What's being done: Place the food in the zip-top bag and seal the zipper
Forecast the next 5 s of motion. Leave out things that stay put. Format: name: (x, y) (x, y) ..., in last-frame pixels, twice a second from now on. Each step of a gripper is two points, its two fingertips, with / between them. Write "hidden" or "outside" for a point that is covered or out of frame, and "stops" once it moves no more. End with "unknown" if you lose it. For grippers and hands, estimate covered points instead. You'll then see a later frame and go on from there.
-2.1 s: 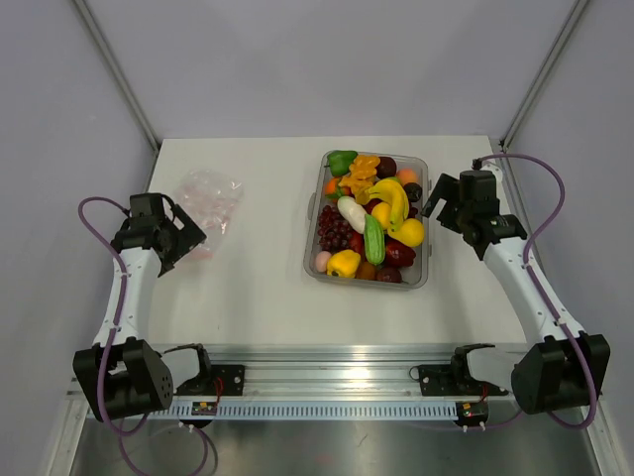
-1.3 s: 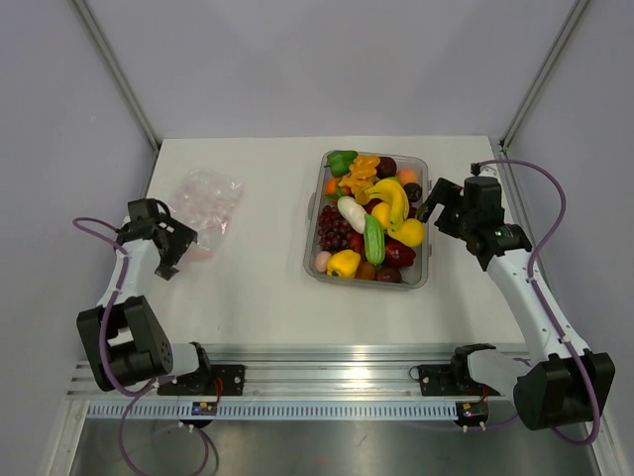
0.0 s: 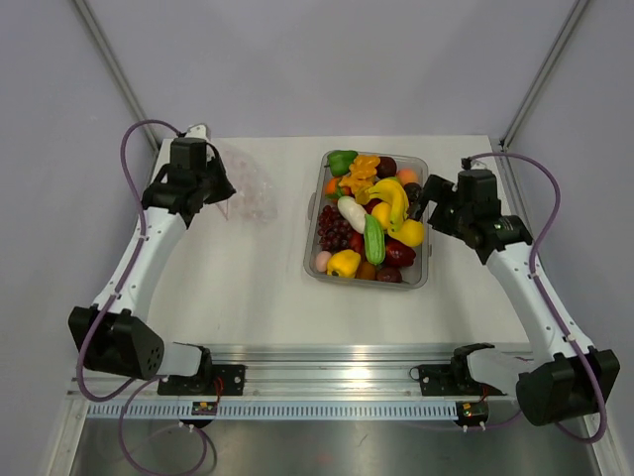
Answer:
clear zip-top bag: (246, 185) (264, 193) (285, 207) (293, 208) (295, 209) (292, 209) (289, 208) (286, 208) (282, 205) (273, 207) (272, 227)
robot's left gripper: (230, 188)/(230, 188) (246, 195)/(246, 195) (284, 217)/(284, 217) (305, 214)/(305, 214) (308, 216)/(308, 216) (304, 222)/(307, 223) (250, 184)/(258, 186) (243, 218)/(265, 213) (263, 208)/(264, 207) (243, 187)/(243, 187) (249, 205)/(249, 205)
robot's right gripper: (409, 210)/(440, 223) (355, 197)/(387, 201) (311, 185)/(341, 192) (301, 182)/(330, 191) (292, 190)/(319, 196) (299, 200)/(299, 200) (302, 200)/(302, 200) (303, 201)/(303, 201) (303, 202)/(303, 202) (303, 203)/(303, 203) (312, 225)/(312, 225)

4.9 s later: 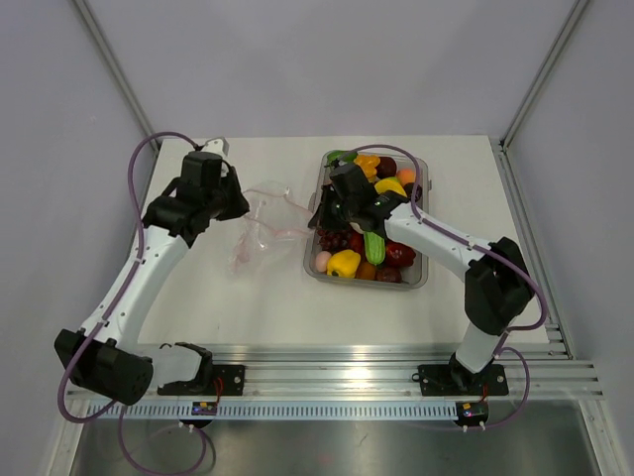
green cucumber: (373, 240) (373, 240) (373, 240) (373, 240) (371, 236) (342, 196) (304, 211) (297, 223) (305, 223) (277, 246) (264, 240)
robot's left gripper: (246, 204)/(246, 204) (262, 210)/(262, 210) (266, 212)/(266, 212) (269, 214)/(269, 214) (270, 212)/(270, 212) (275, 212)/(275, 212) (279, 211)/(279, 211) (286, 209)/(286, 209) (290, 216)/(290, 216) (290, 217)/(290, 217) (286, 213)/(286, 213)
robot's right gripper: (311, 225)/(311, 225) (314, 223)/(321, 225) (343, 224)/(363, 227) (359, 244)/(384, 245) (365, 243)/(379, 243) (337, 205)/(350, 207) (299, 223)/(311, 224) (295, 233)/(307, 235) (298, 217)/(314, 224) (305, 212)/(319, 217) (336, 238)/(359, 242)

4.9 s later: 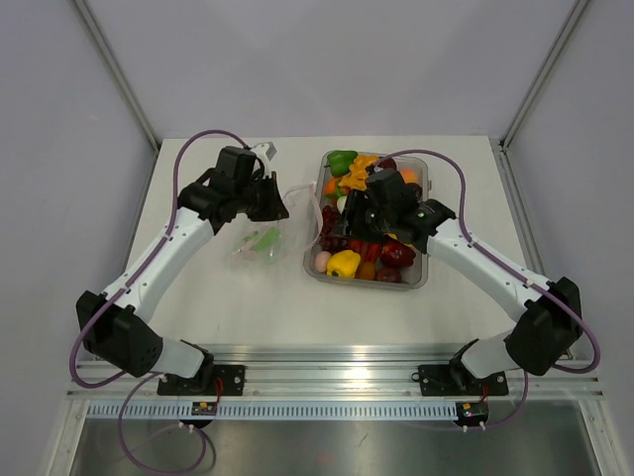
yellow bell pepper: (344, 264) (344, 264) (342, 264) (342, 264) (343, 265) (346, 256) (336, 223) (317, 221) (281, 239) (260, 248) (255, 247)
robot's left gripper: (288, 214)/(288, 214) (285, 211)/(285, 211) (286, 212)/(286, 212) (288, 214)/(288, 214) (288, 214)/(288, 214) (288, 214)/(288, 214) (289, 215)/(289, 215) (290, 216)/(290, 216) (293, 212)/(293, 212) (287, 208)/(287, 208) (274, 206)/(274, 206)
robot's right gripper: (333, 232)/(350, 236) (336, 254)/(367, 259) (327, 256)/(358, 260) (329, 257)/(360, 259) (329, 261)/(357, 261) (336, 250)/(365, 250) (327, 205)/(358, 208) (299, 206)/(329, 208) (296, 212)/(329, 214) (341, 220)/(362, 222) (337, 236)/(361, 233)

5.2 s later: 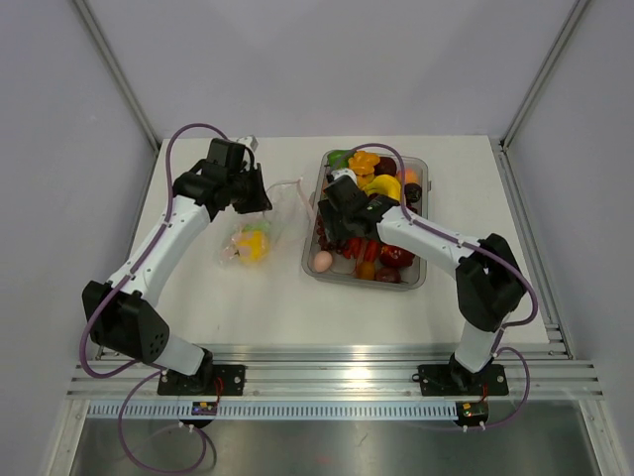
yellow bell pepper: (252, 246) (250, 246) (250, 246) (250, 246) (250, 246) (251, 247) (257, 247) (262, 249) (252, 252) (240, 253) (239, 253)
bunch of purple grapes: (333, 231) (333, 231) (333, 233) (337, 234) (341, 222) (327, 187) (312, 195) (299, 221) (289, 229) (278, 230) (277, 230)
white radish with green leaves: (352, 215) (352, 215) (350, 216) (344, 217) (335, 225) (330, 233) stops
pinkish egg: (322, 262) (322, 262) (322, 262) (325, 265) (331, 270) stops
orange-yellow ginger root: (360, 171) (358, 172) (357, 174) (352, 178) (342, 189) (344, 198) (344, 203) (345, 204) (344, 201) (343, 195) (343, 194)
robot's left gripper: (271, 206)/(271, 206) (269, 206)/(269, 206) (271, 207)/(271, 207) (273, 207)/(273, 207) (276, 207)/(276, 207) (277, 208)/(277, 208) (280, 208)/(280, 208) (284, 202)/(284, 202) (279, 199)/(279, 199) (271, 200)/(271, 200) (271, 201)/(271, 201)
robot's right gripper: (331, 234)/(354, 227) (326, 238)/(344, 231) (334, 231)/(334, 231) (342, 213)/(343, 213) (346, 196)/(347, 196) (332, 151)/(332, 151) (305, 159)/(306, 159) (300, 195)/(302, 195) (308, 197)/(328, 196) (324, 230)/(349, 232) (320, 237)/(344, 240)

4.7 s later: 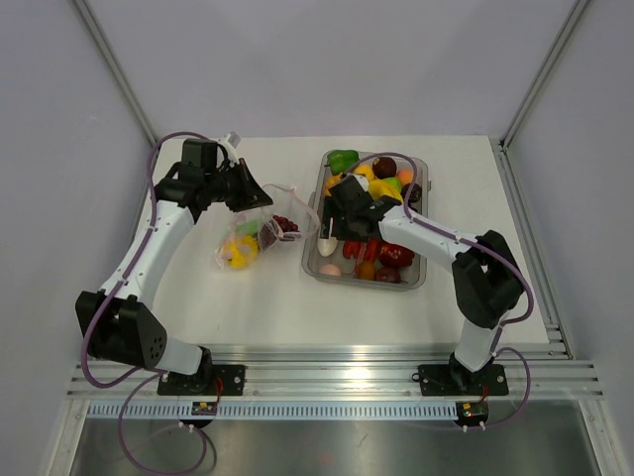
clear zip-top bag: (266, 227) (266, 227) (265, 228) (264, 228) (263, 229) (263, 234) (264, 240) stops
bunch of purple grapes: (278, 230) (277, 230) (276, 231) (276, 232) (277, 233) (279, 239) (280, 246) stops
white radish with green leaves: (329, 232) (330, 231) (335, 226) (324, 205) (312, 219) (305, 230) (298, 234) (289, 230) (269, 231) (260, 232) (259, 230)
orange-yellow ginger root: (343, 194) (343, 194) hidden hidden hidden hidden (356, 203) (353, 202) hidden (339, 196) (343, 193)
robot's left gripper: (271, 200)/(271, 200) (271, 200)/(271, 200) (270, 202)/(270, 202) (271, 202)/(271, 202) (273, 204)/(273, 204) (278, 207)/(278, 207) (280, 222)/(280, 222) (281, 221)/(281, 221) (283, 216)/(283, 216) stops
robot's right gripper: (323, 235)/(347, 237) (320, 239)/(343, 242) (330, 237)/(345, 239) (326, 214)/(342, 214) (311, 233)/(325, 228) (312, 253)/(324, 246) (301, 245)/(313, 239) (283, 238)/(299, 235) (291, 230)/(313, 227) (334, 241)/(354, 240) (328, 261)/(351, 259)

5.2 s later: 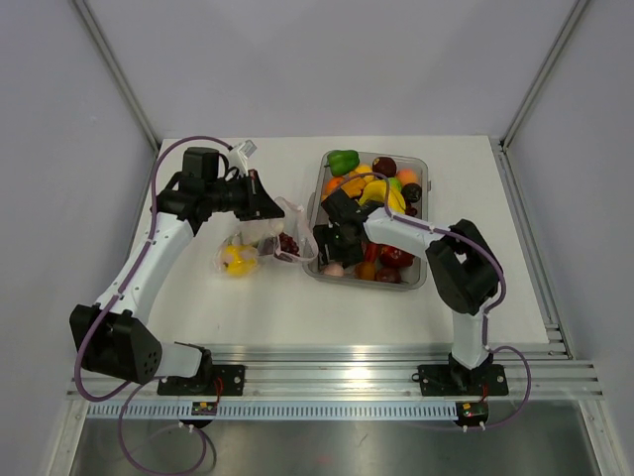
pinkish egg: (333, 269) (334, 269) (339, 255) (323, 225) (305, 229) (306, 245) stops
brown kiwi: (366, 272) (366, 272) (366, 272) (366, 272) (366, 272) (366, 272) (366, 271) (365, 266) (364, 257) (340, 236) (302, 232)
orange-yellow ginger root: (347, 191) (345, 194) (340, 198) hidden (339, 212) hidden (338, 210) stops
robot's right gripper: (320, 269)/(343, 266) (323, 273)/(341, 271) (329, 256)/(349, 253) (312, 221)/(332, 219) (287, 235)/(316, 232) (320, 231)/(340, 229) (357, 260)/(385, 261) (353, 266)/(377, 267) (357, 255)/(373, 255) (330, 210)/(346, 211) (286, 220)/(312, 221)

